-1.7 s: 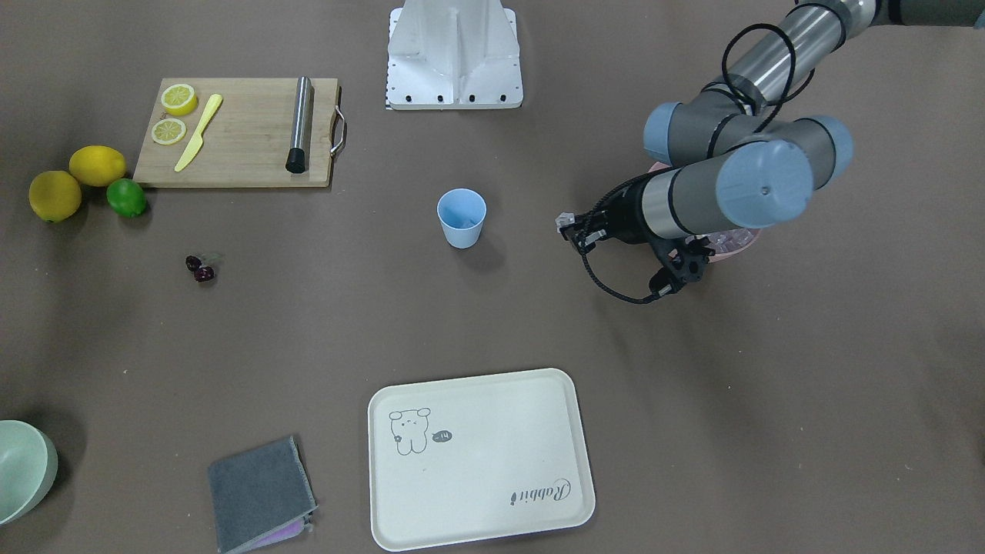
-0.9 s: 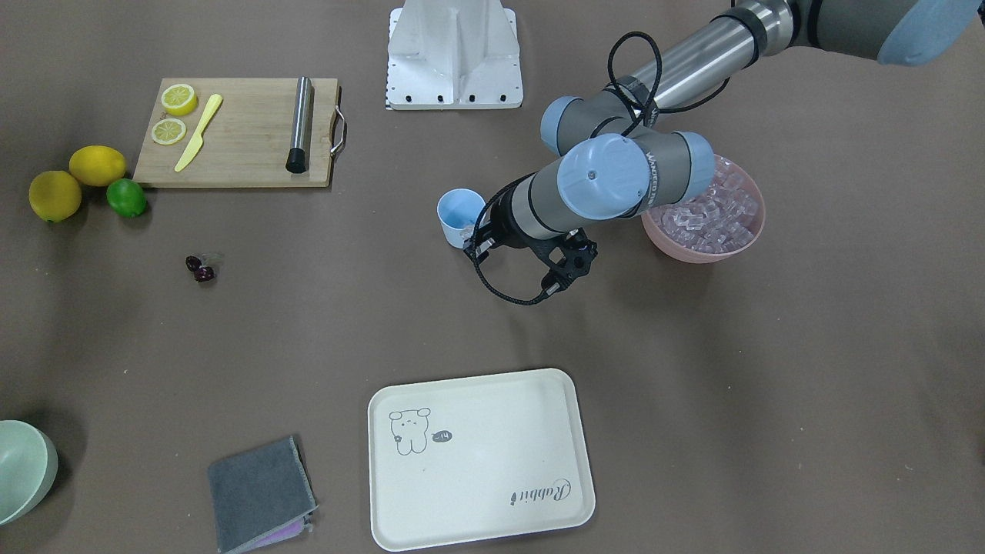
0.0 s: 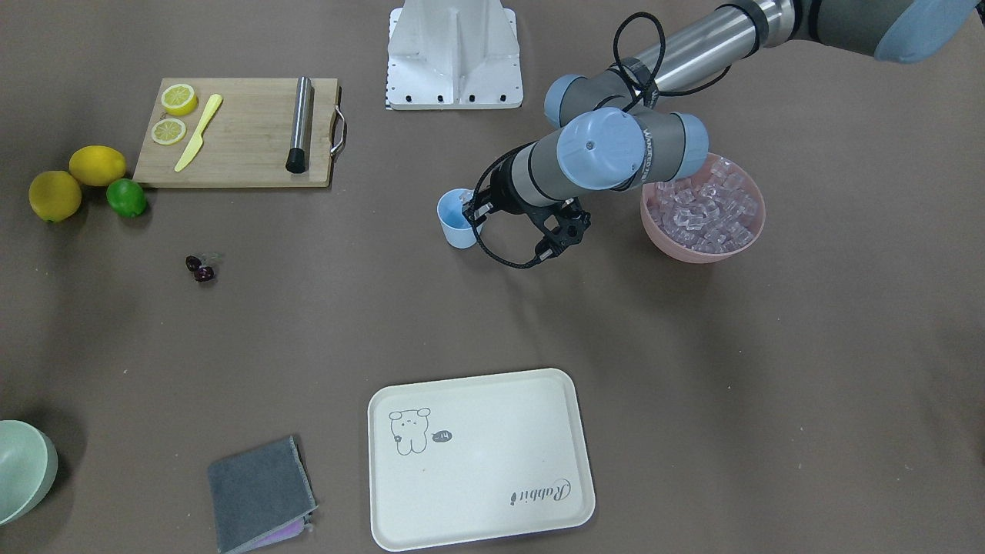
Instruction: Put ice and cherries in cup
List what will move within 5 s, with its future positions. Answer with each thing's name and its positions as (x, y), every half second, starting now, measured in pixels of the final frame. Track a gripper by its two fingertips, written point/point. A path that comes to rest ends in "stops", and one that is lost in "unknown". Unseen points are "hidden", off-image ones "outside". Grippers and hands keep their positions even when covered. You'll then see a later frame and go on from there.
robot's left gripper: (477, 202)/(467, 210) (474, 195)/(463, 203) (488, 189)/(458, 213) (542, 200)/(503, 226) (626, 220)/(582, 239) (707, 185)/(648, 188) (738, 170)/(681, 156) (724, 169)/(677, 152) (737, 172)/(693, 152) (743, 176)/(700, 157) (742, 180)/(700, 162)

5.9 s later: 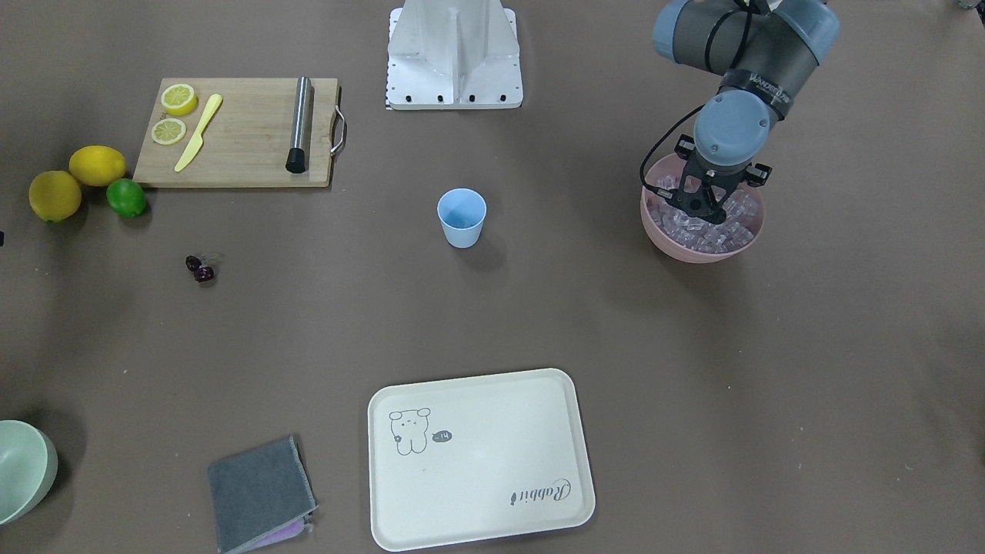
clear ice cube: hidden hidden hidden hidden hidden hidden hidden (600, 212) (551, 208) (490, 203) (459, 204)
robot's left gripper: (736, 177)/(701, 163) (736, 177)/(702, 163) (740, 180)/(699, 163) (737, 182)/(700, 167) (727, 173)/(703, 164) (722, 171)/(697, 161) (695, 177)/(669, 170) (632, 199)/(605, 197) (561, 222)/(535, 222) (497, 204)/(471, 205) (475, 190)/(450, 190)

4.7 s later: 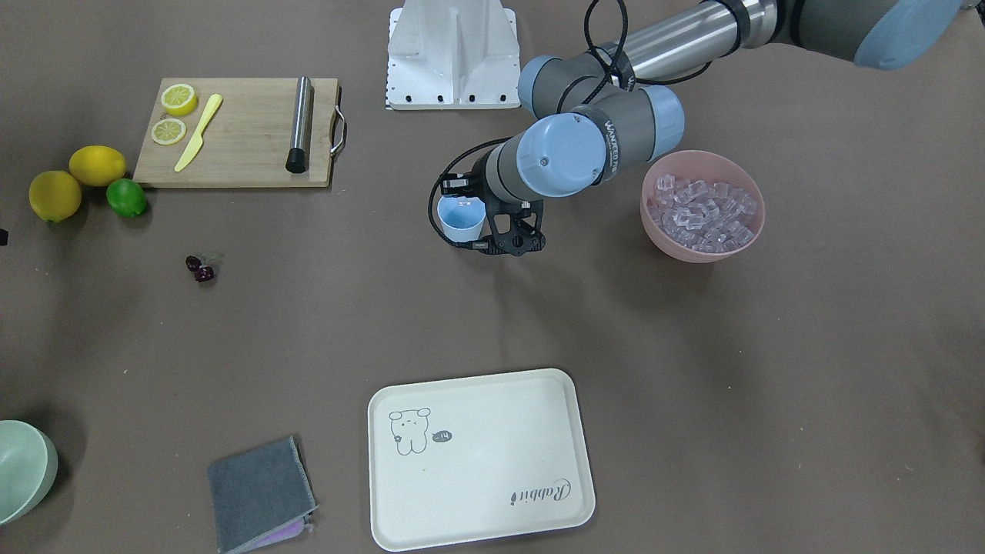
robot's left gripper: (481, 192)/(456, 193) (471, 193)/(445, 193) (474, 195)/(434, 195) (500, 205)/(447, 206) (610, 261)/(558, 268) (794, 302)/(731, 302) outside/(954, 266) outside stops
robot's right gripper: outside outside outside outside (23, 245)/outside (85, 255)/(18, 261) (154, 260)/(89, 265) (201, 262)/(137, 267) (205, 295)/(145, 300) (204, 295)/(147, 294) (203, 278)/(148, 276)

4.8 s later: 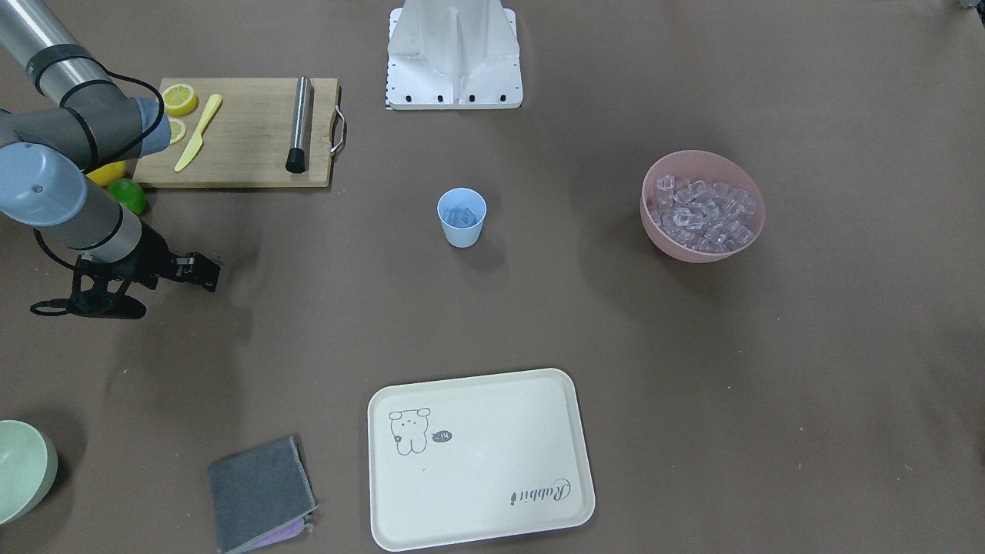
dark red cherries: hidden hidden (200, 269) (201, 270) (203, 271) (208, 266) (255, 254) (302, 241) (352, 225) (410, 201) (456, 184)
robot's right gripper: (206, 288)/(150, 286) (208, 272)/(153, 269) (218, 271)/(163, 267) (219, 271)/(164, 267) (216, 270)/(177, 267) (209, 267)/(199, 266) (240, 257)/(230, 256) (292, 250)/(284, 248) (367, 217)/(361, 216) (422, 181)/(415, 181) (467, 183)/(460, 182)

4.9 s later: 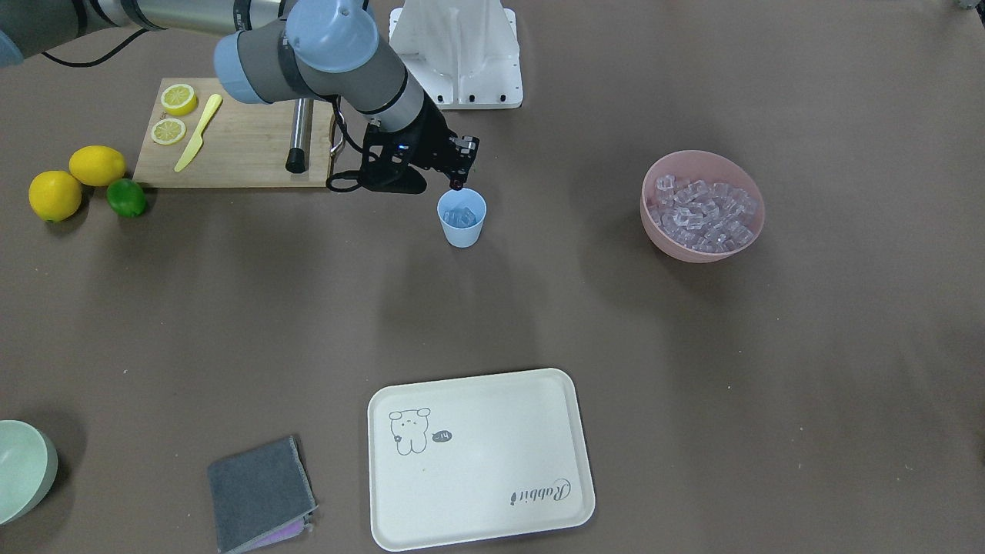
dark red cherries: (456, 182) (458, 193) (460, 205) (462, 216) stops
robot's right gripper: (459, 179)/(452, 179) (474, 199)/(468, 198) (472, 205)/(466, 205) (476, 200)/(444, 200) (463, 203)/(411, 201) (360, 227)/(303, 225) (165, 243)/(95, 250) outside outside outside outside

